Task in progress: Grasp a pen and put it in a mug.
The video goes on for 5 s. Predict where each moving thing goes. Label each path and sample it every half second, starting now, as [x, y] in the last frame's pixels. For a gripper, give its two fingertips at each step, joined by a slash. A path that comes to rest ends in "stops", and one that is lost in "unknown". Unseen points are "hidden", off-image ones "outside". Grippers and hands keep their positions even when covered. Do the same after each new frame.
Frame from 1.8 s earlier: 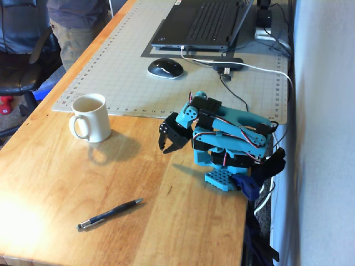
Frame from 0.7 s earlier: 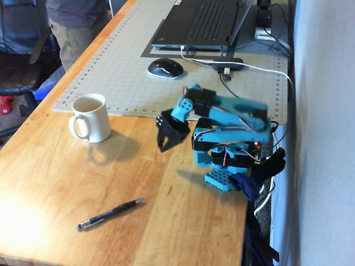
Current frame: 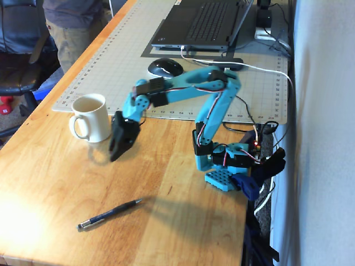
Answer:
dark pen with silver ends: [110, 214] [110, 214] [110, 214] [110, 214] [111, 215] [103, 201] [82, 164] [62, 127] [49, 81] [61, 64] [71, 60]
black robot gripper: [110, 154]/[112, 161] [96, 186]/[98, 194] [93, 206]/[96, 217] [91, 219]/[94, 231] [90, 221]/[92, 231] [81, 206]/[83, 213] [59, 162]/[62, 167] [37, 117]/[40, 122] [28, 63]/[31, 68] [47, 47]/[46, 50] [62, 43]/[57, 45]

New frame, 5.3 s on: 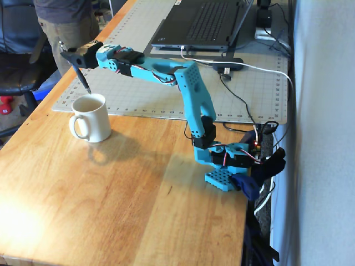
dark pen with silver ends: [75, 68] [78, 78] [78, 84] [77, 89] [86, 102] [89, 108] [88, 110] stops
black robot gripper: [65, 52]/[60, 54] [66, 63]/[62, 66] [65, 69]/[61, 71] [64, 70]/[59, 73] [68, 69]/[59, 75] [84, 78]/[77, 85] [108, 95]/[108, 100] [132, 111]/[138, 115] [156, 142]/[163, 145] [163, 156]/[169, 159] [159, 158]/[165, 161]

